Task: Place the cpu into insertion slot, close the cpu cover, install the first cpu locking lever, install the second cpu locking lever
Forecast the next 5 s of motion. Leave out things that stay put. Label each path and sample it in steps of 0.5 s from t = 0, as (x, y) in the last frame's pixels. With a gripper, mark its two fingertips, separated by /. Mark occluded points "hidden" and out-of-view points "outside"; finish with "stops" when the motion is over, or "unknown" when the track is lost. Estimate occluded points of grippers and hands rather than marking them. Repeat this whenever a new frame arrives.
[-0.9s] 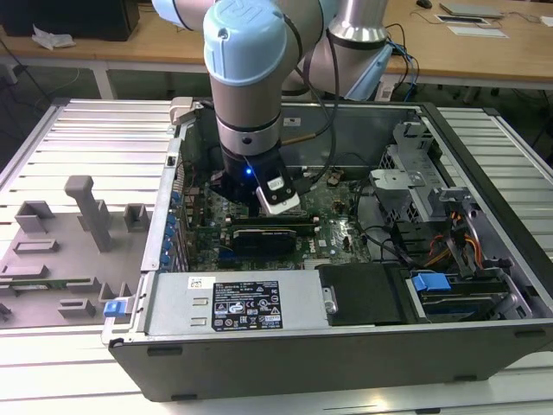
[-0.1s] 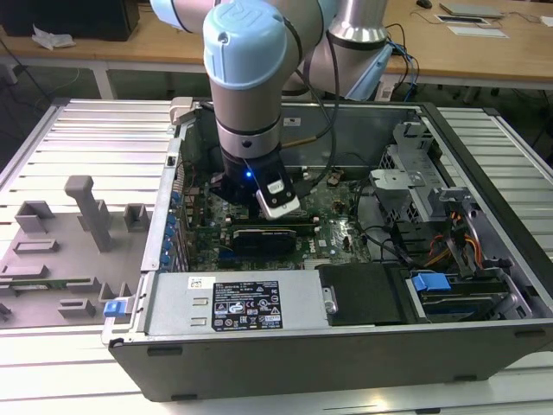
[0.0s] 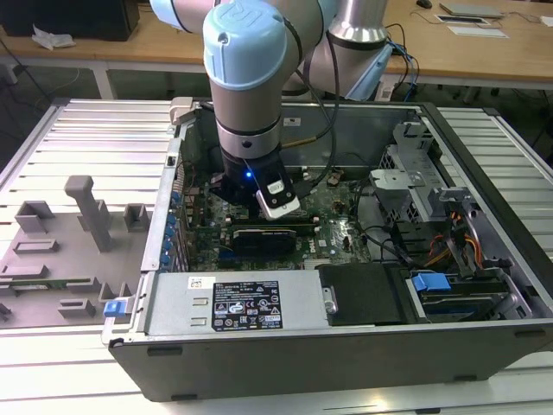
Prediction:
gripper: (255, 216)/(255, 216) (255, 215)/(255, 215) (254, 215)/(254, 215) (253, 214)/(252, 214) (252, 214)/(252, 214) (252, 214)/(251, 214) (252, 210)/(252, 210) (252, 200)/(252, 200) (260, 201)/(259, 201) (268, 201)/(268, 201) (271, 199)/(271, 199)

